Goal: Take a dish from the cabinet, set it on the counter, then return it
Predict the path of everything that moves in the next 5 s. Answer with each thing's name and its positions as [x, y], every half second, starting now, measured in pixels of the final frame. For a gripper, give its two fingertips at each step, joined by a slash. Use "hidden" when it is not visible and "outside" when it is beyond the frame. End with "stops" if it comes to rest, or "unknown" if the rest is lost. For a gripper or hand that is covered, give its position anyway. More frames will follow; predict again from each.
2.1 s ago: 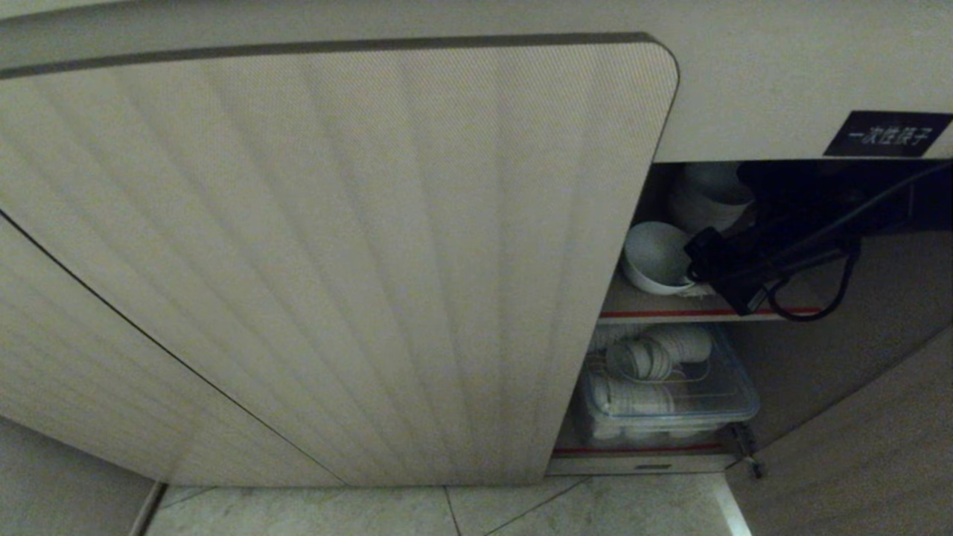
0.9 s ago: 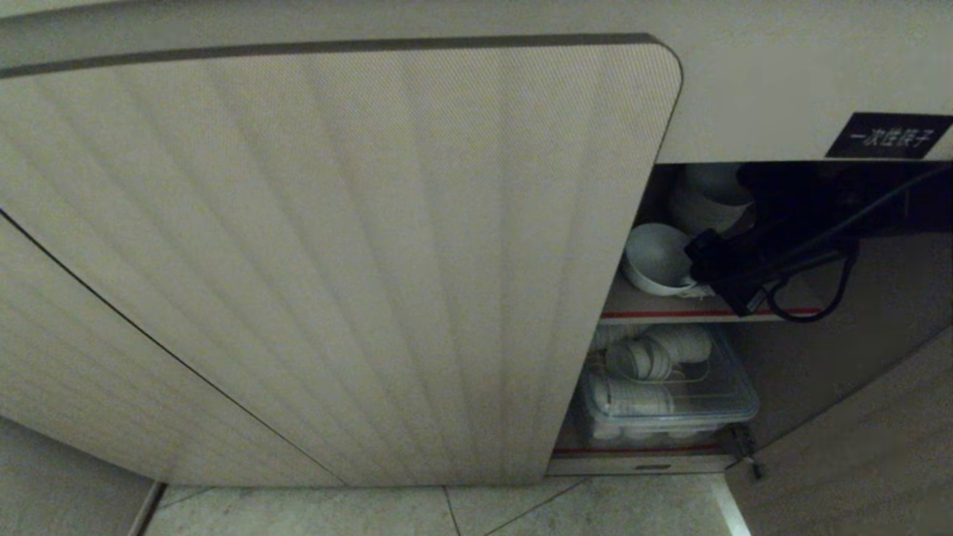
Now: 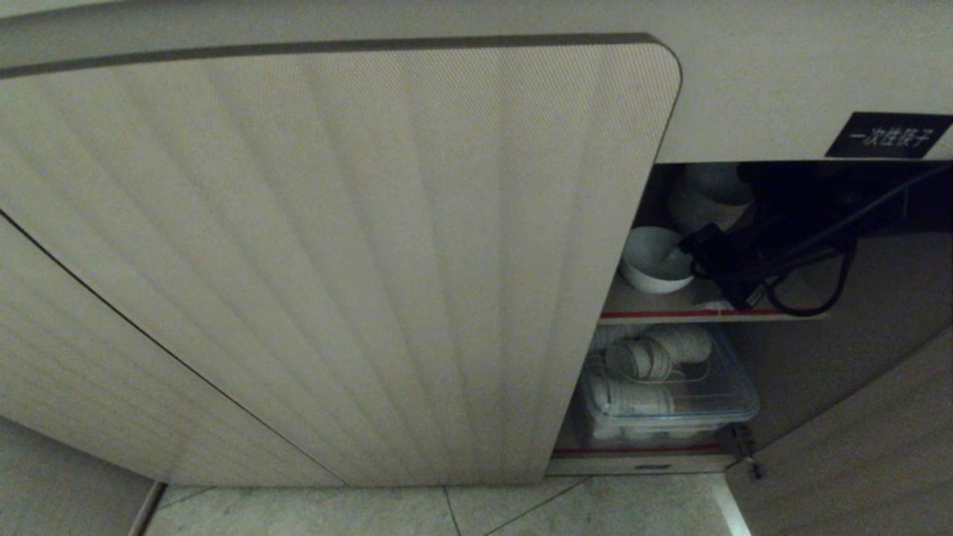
robot's right gripper: [659, 254]/[694, 296] [662, 243]/[702, 290] [659, 234]/[704, 278] [654, 237]/[703, 277] [661, 236]/[713, 275] [670, 227]/[728, 258] [679, 219]/[740, 244] [683, 223]/[746, 247] [700, 229]/[734, 243] [723, 247]/[725, 248] [735, 255]/[738, 256]

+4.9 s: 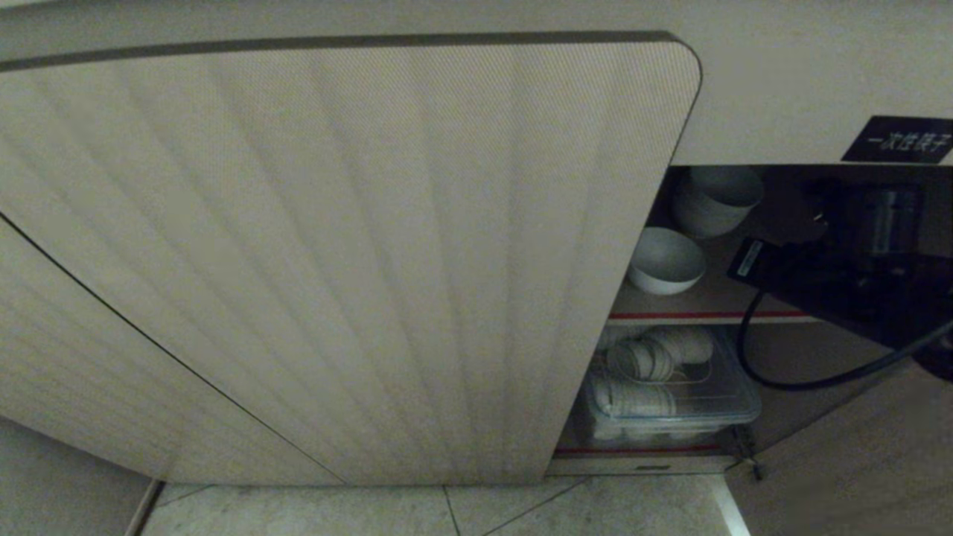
robot's right gripper: [731, 253]/[734, 254] [750, 269]/[753, 269] [784, 297]/[787, 298] [818, 328]/[821, 328] [847, 369]/[850, 370] [879, 444]/[882, 444] [916, 522]/[920, 522] outside outside outside outside

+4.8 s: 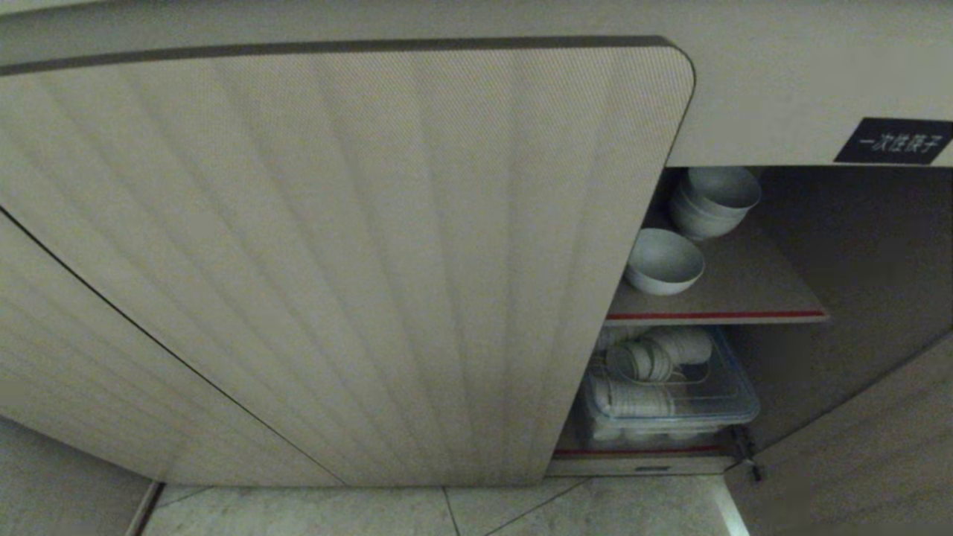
white bowl: [664, 261] [664, 261] [664, 261] [663, 258] [646, 227] [634, 203] [624, 183] stops

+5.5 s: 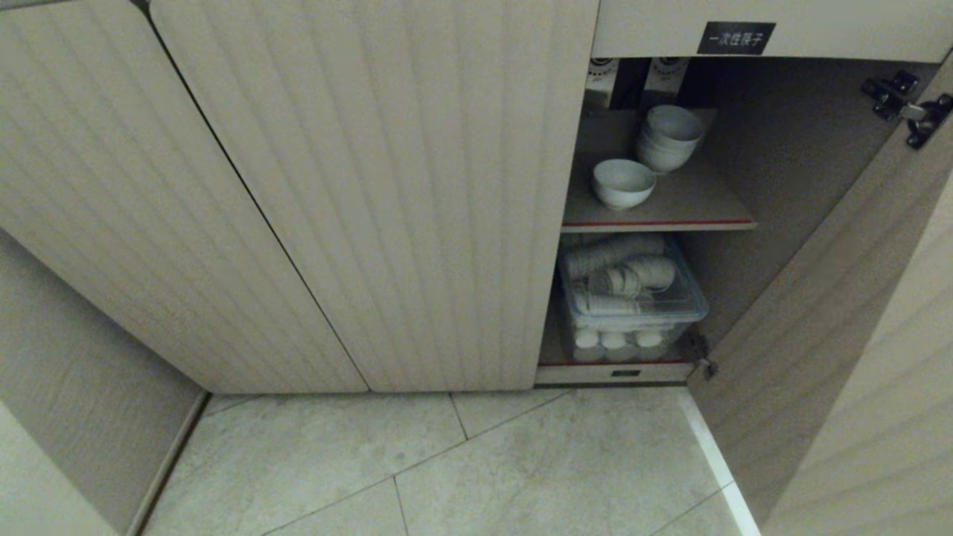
white bowl: [624, 183] [624, 183] [624, 183] [624, 183] [624, 183] [624, 183] [624, 183] [615, 184] [603, 184] [596, 185] [596, 185]

